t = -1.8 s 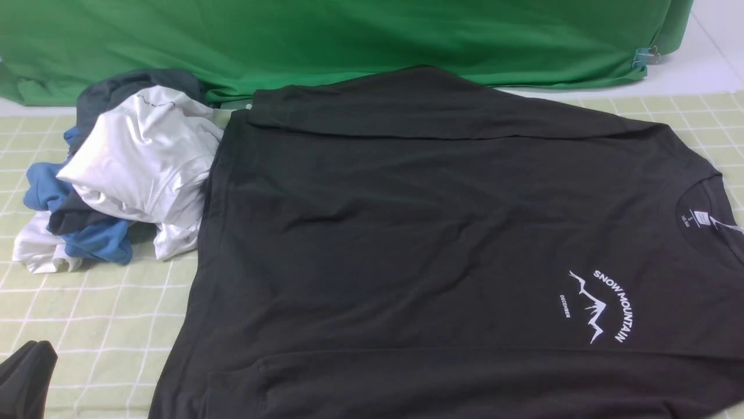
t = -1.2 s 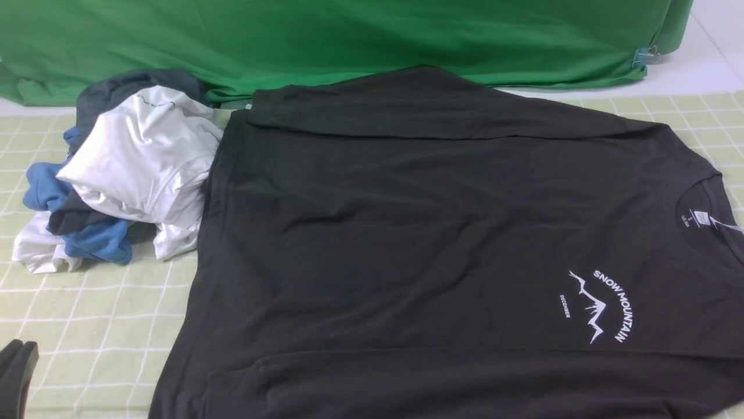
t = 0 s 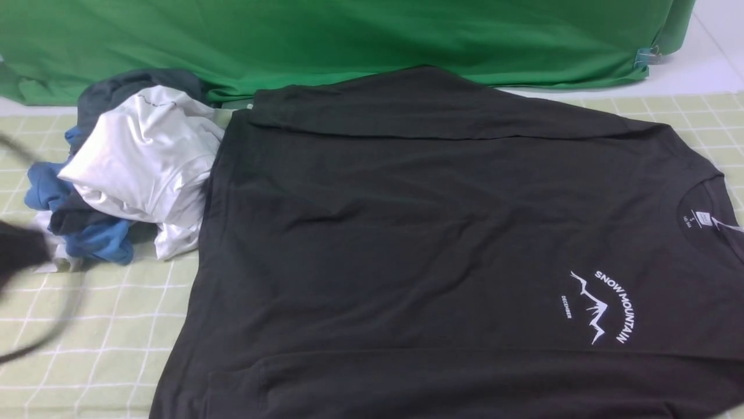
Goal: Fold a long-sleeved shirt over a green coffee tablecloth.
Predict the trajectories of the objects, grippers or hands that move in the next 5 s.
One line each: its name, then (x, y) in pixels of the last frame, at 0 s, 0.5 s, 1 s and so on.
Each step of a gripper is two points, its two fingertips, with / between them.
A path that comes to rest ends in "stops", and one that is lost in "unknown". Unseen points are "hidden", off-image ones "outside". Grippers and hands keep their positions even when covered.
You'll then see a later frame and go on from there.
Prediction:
black long-sleeved shirt: (463, 265) (463, 265) (463, 265) (463, 265) (463, 264) (458, 256) (452, 249) stops
robot's left gripper: (25, 233)/(27, 233) (208, 382)/(208, 383) (209, 378)/(252, 391) (222, 385)/(242, 391) (207, 391)/(211, 392) (237, 205)/(241, 206) (239, 123)/(242, 124) (249, 129)/(261, 133) (218, 130)/(254, 142) (231, 232)/(231, 232) (213, 284)/(213, 284)
robot's right gripper: outside outside outside outside outside outside outside (743, 344)/outside (607, 364)/(634, 341) (571, 384)/(603, 355) (592, 380)/(594, 378)

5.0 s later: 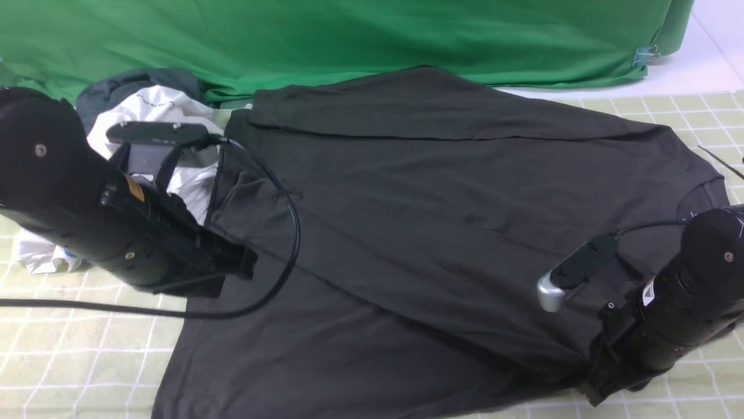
black long-sleeved shirt: (453, 250) (487, 278) (502, 291) stops
robot's left gripper: (213, 284)/(213, 284) (193, 297)/(194, 297) (225, 223)/(227, 223) (270, 141)/(280, 140) (273, 157)/(307, 155) (292, 155)/(296, 155) (288, 122)/(288, 122) (283, 164)/(296, 164) (277, 155)/(304, 155) (301, 158)/(304, 158) (302, 91)/(306, 90)
robot's right gripper: (592, 380)/(594, 378) outside outside (737, 400)/(738, 399) (739, 402)/(740, 401) (738, 401)/(740, 399) (737, 399)/(739, 398) (735, 396)/(738, 393) (730, 387)/(735, 383) (732, 385)/(737, 381) outside

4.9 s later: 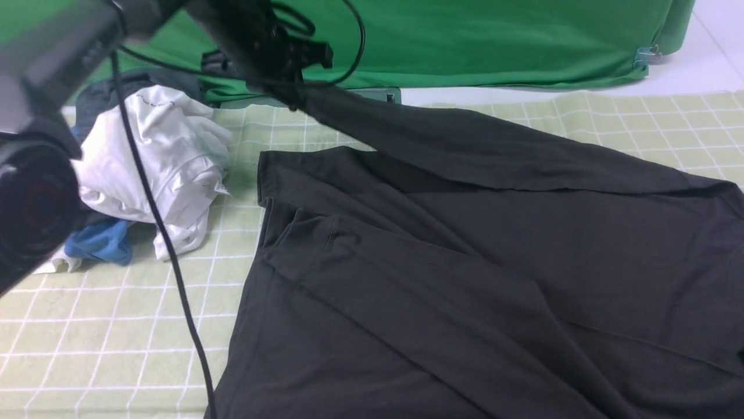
black long-sleeved shirt: (502, 290) (503, 293) (503, 297) (503, 302) (502, 305) (502, 305) (502, 305) (502, 305) (499, 305) (490, 305) (487, 305)
robot's left gripper: (298, 100)/(302, 100) (339, 103)/(343, 103) (300, 250)/(304, 251) (288, 307)/(292, 309) (272, 310)/(293, 321) (236, 220)/(268, 231) (205, 415)/(210, 416) outside outside outside outside
robot's right gripper: (743, 364)/outside outside outside outside outside outside outside outside (721, 346)/(734, 332) outside outside

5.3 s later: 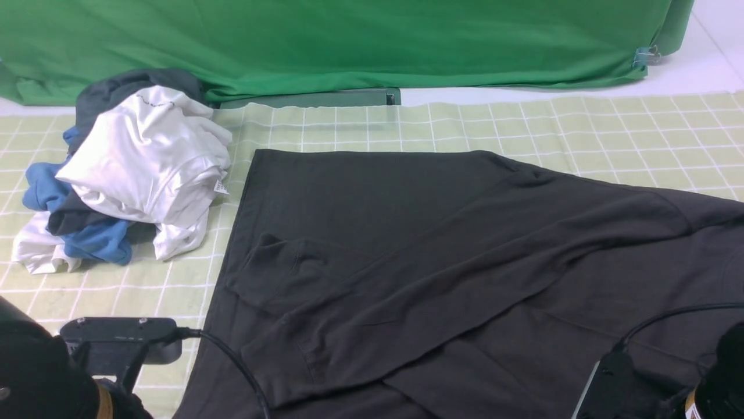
black long-sleeved shirt: (486, 305) (486, 294) (477, 249) (473, 230) (471, 219) stops
robot's left gripper: outside (176, 369)/(178, 369) (183, 198)/(185, 198) (241, 136)/(242, 136) (250, 135)/(252, 135) (223, 122)/(248, 119) (362, 132)/(363, 132) (423, 173)/(424, 173) (397, 135)/(398, 135) (414, 139)/(415, 139) (388, 205)/(389, 205)
robot's right gripper: outside outside (633, 252)/(635, 250) (606, 170)/(608, 168) (575, 154)/(576, 153) (561, 141)/(579, 125) (620, 104)/(621, 103) (682, 64)/(683, 64) outside (717, 210)/outside (692, 223)/(729, 223)

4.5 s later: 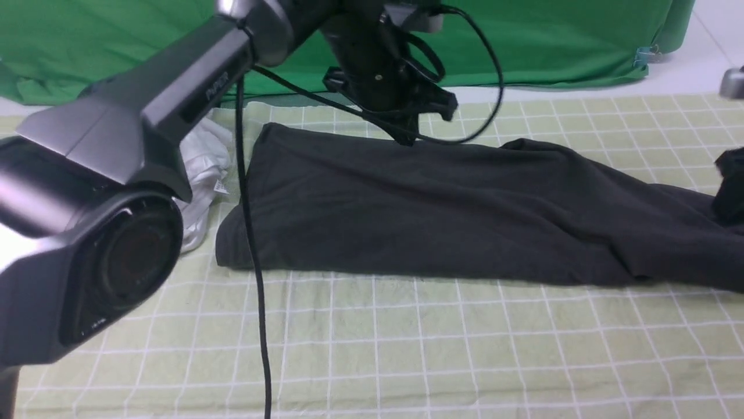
black long-sleeved shirt: (468, 215) (468, 215) (468, 215) (475, 215) (481, 215) (483, 215) stops
robot's left gripper: (414, 139)/(415, 139) (388, 205)/(389, 205) (370, 213)/(370, 213) (364, 215)/(365, 216) (362, 220)/(363, 220) (347, 227)/(347, 228) (327, 226)/(327, 226) (327, 230)/(328, 230) (326, 233)/(326, 233) (304, 177)/(305, 178) (297, 167)/(298, 168)
robot's right gripper: (717, 210)/outside (692, 223)/(729, 223) (710, 233)/(712, 233) (740, 202)/(742, 202) (741, 185)/outside outside outside outside outside outside outside

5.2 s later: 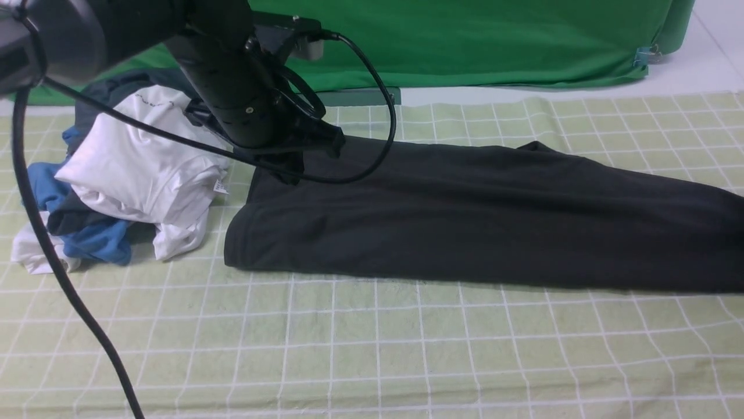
black long-sleeved shirt: (487, 218) (502, 215) (527, 212) (494, 205) (432, 213) (428, 212) (423, 211) (419, 210) (418, 209) (414, 208) (410, 207)
robot's left gripper: (293, 174)/(295, 174) (302, 177)/(303, 177) (227, 119)/(228, 120) (230, 126)/(231, 127) (236, 128)/(237, 128) (237, 128)/(238, 129) (255, 123)/(257, 123) (287, 187)/(305, 188) (290, 223)/(322, 226) (287, 202)/(289, 203) (251, 205)/(271, 214)
robot's right gripper: outside outside outside (621, 95)/(626, 96) (355, 171)/(359, 171) (273, 190)/(306, 192) (407, 118)/(411, 117) (550, 136)/(550, 136) (565, 164)/(565, 164) stops

